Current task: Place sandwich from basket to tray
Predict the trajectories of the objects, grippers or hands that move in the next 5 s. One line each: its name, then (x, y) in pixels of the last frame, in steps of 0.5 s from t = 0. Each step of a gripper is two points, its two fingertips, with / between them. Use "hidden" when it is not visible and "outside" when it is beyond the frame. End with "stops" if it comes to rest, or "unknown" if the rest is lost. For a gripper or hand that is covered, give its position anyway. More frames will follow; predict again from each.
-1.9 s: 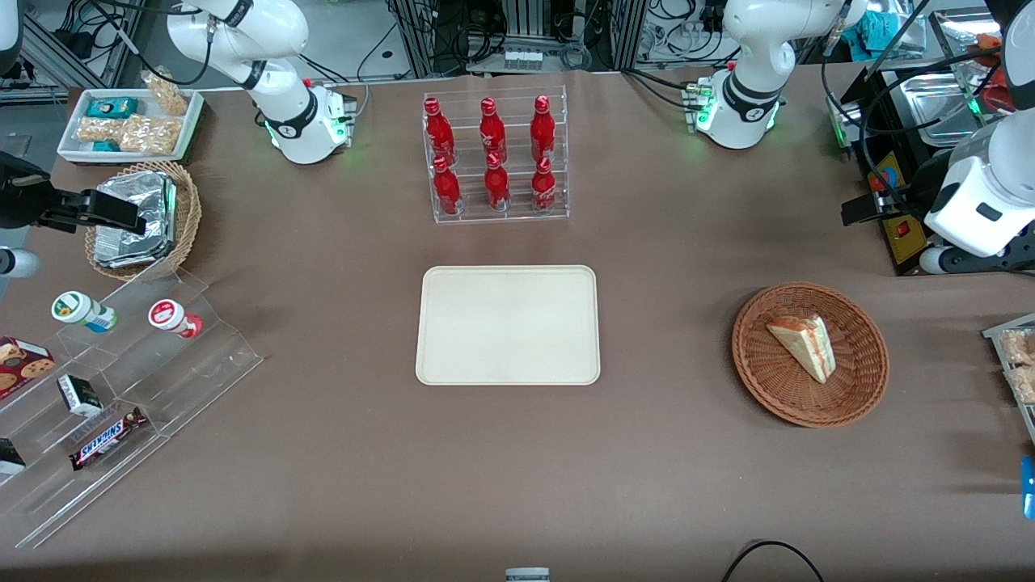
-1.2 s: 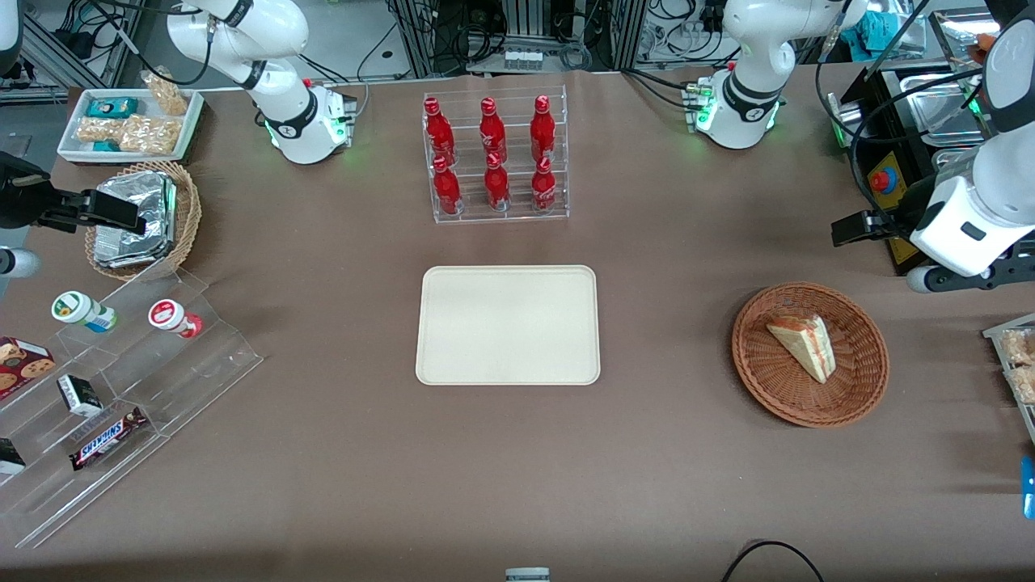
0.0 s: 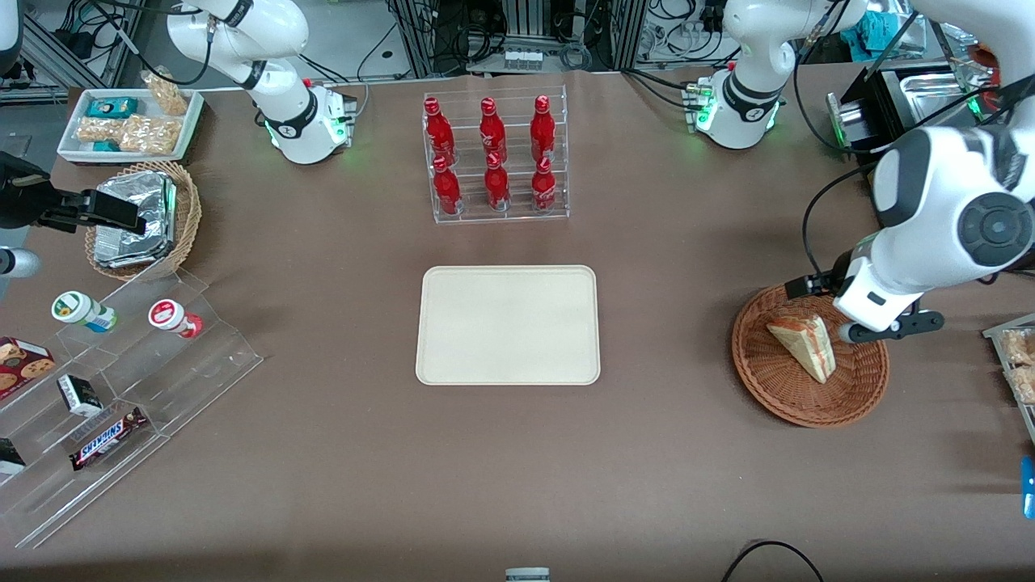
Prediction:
triangular sandwich: (805, 346) (805, 346) (805, 347) (805, 348) (791, 342) (689, 326) (558, 318) (528, 313) (514, 312) stops
gripper: (794, 293)/(846, 283) (795, 317)/(839, 305) (786, 334)/(827, 321) (790, 339)/(812, 331) (787, 332)/(797, 329) (673, 307)/(682, 305) (544, 300)/(552, 299) (518, 291)/(526, 291) (503, 293)/(511, 293) (508, 295)/(517, 296) (497, 292)/(525, 294)

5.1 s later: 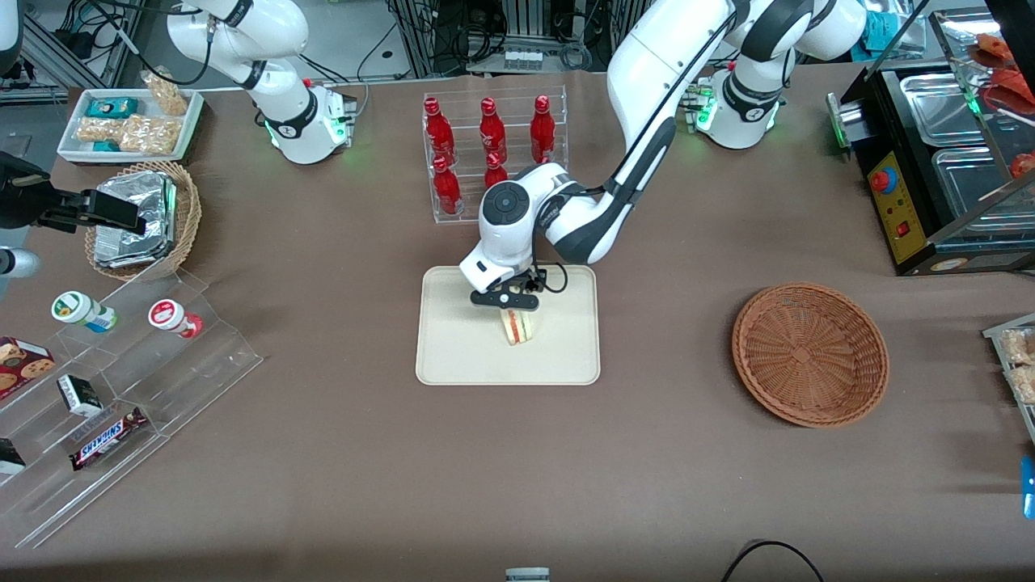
gripper: (495, 291)/(526, 294) (491, 302)/(534, 302) (557, 299)/(607, 295) (715, 252)/(773, 246) (794, 235)/(858, 225) (810, 218)/(876, 200) (872, 204)/(939, 193) (863, 196)/(928, 187) (849, 202)/(911, 192) stops

